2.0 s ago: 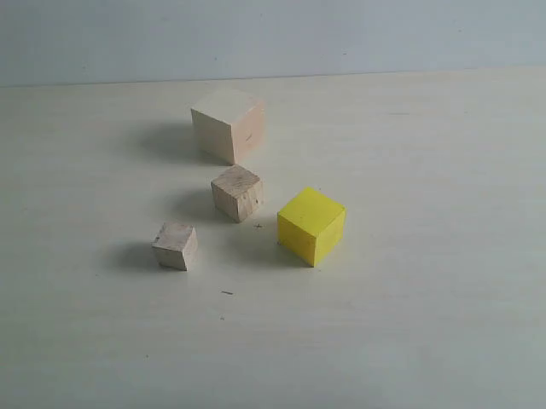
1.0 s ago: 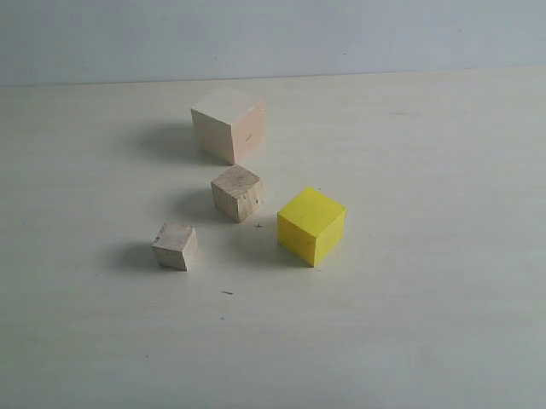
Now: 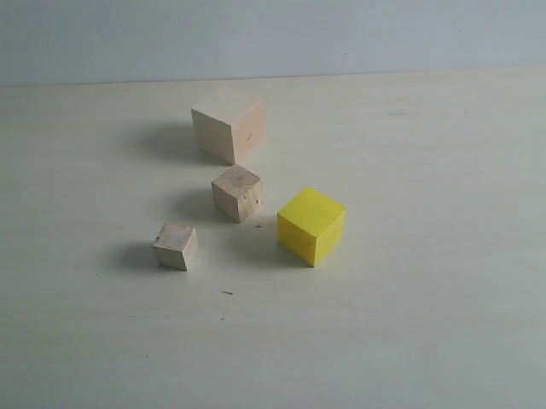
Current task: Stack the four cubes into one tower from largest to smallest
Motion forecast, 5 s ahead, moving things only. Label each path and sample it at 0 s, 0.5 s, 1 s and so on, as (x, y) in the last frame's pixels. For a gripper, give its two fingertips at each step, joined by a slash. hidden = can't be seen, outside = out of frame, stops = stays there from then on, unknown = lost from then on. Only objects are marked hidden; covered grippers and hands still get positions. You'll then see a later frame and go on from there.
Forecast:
robot's right gripper: outside outside outside (358, 38)/(428, 30) outside (235, 88)/(287, 67) (236, 109)/(285, 78) (231, 144)/(273, 111) (227, 138)/(267, 102) (224, 135)/(263, 99) (221, 132)/(260, 96)

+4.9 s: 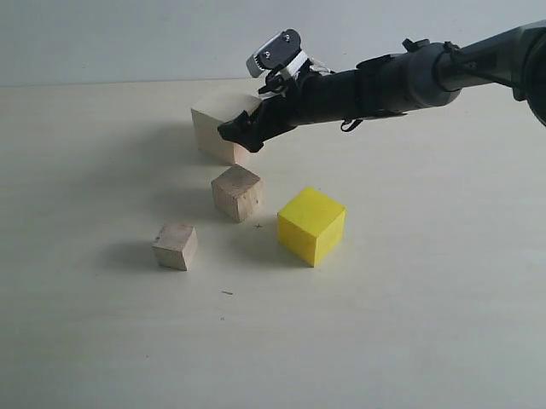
large pale wooden cube: (229, 125) (229, 125) (229, 125) (229, 125) (229, 125) (248, 114) (279, 115) (282, 155) (268, 187) (255, 188) (242, 189)
medium wooden cube: (237, 193) (237, 193) (237, 193) (237, 193) (237, 193) (237, 193) (236, 194) (234, 195) (209, 210) (199, 210) (189, 210)
yellow cube: (311, 226) (311, 226) (311, 226) (311, 226) (311, 226) (311, 226) (309, 228) (303, 233) (291, 253) (291, 257) (291, 262)
robot's right gripper: (221, 132)/(260, 96) (221, 134)/(260, 98) (220, 134)/(258, 98) (219, 137)/(257, 101) (224, 137)/(256, 109) (232, 131)/(267, 105) (276, 114)/(313, 87) (292, 165)/(328, 134) (274, 215)/(301, 179) (256, 209)/(275, 170) (257, 209)/(263, 166)

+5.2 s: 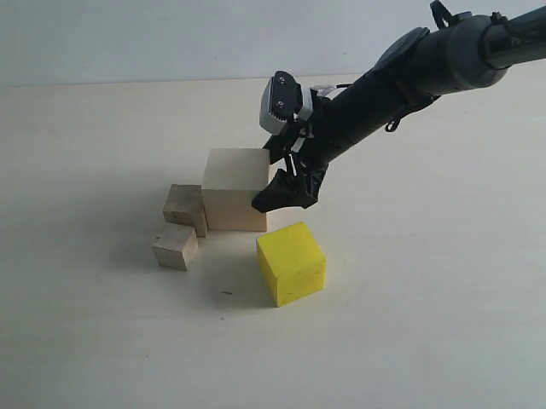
robot's right gripper: (258, 211)/(262, 167) (263, 199)/(262, 152) (265, 219)/(259, 174) (265, 219)/(263, 177) (264, 219)/(262, 176) (260, 216)/(262, 175) (275, 231)/(278, 188) (278, 214)/(281, 169) (284, 198)/(292, 156) (294, 204)/(298, 192) (282, 197)/(282, 196)

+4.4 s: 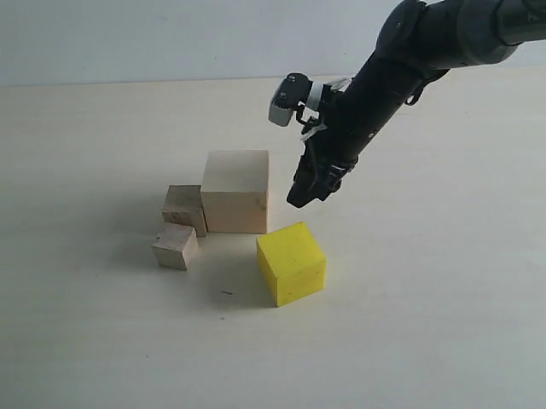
robot's right gripper: (290, 204)/(298, 183) (286, 193)/(286, 192) (258, 221)/(258, 220) (255, 220)/(256, 220) (255, 215)/(255, 215) (259, 214)/(259, 213) (254, 218)/(254, 218) (217, 220)/(217, 220) (210, 207)/(210, 207) (213, 204)/(213, 204) (240, 212)/(241, 212)

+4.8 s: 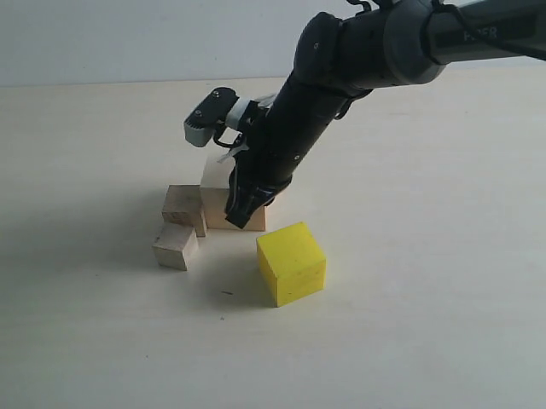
robot's right gripper: (230, 215)/(230, 215) (243, 214)/(243, 213) (233, 157)/(233, 157) (298, 199)/(298, 199) (307, 221)/(312, 200) (308, 241)/(310, 190) (325, 253)/(316, 193) (312, 240)/(303, 184) (305, 262)/(287, 215) (303, 278)/(285, 231) (292, 262)/(286, 214)

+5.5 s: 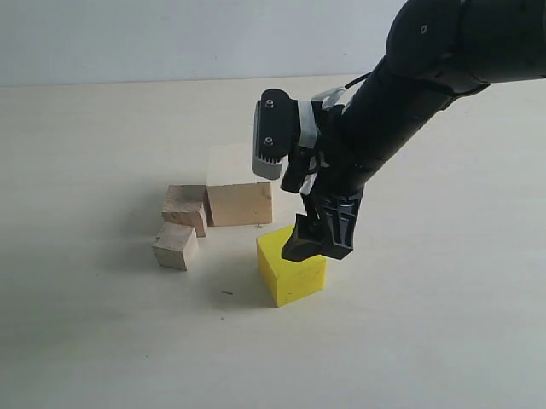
yellow cube: (291, 263) (291, 263) (291, 263) (291, 263) (291, 263) (291, 263) (291, 263) (291, 263) (291, 263) (299, 268) (306, 253)
robot's right gripper: (286, 258)/(285, 194) (296, 258)/(294, 193) (298, 251)/(279, 196) (307, 265)/(284, 212) (304, 277)/(283, 226) (306, 298)/(286, 250) (293, 299)/(277, 252) (289, 299)/(274, 252) (289, 299)/(274, 252) (292, 295)/(278, 255) (305, 288)/(298, 251)

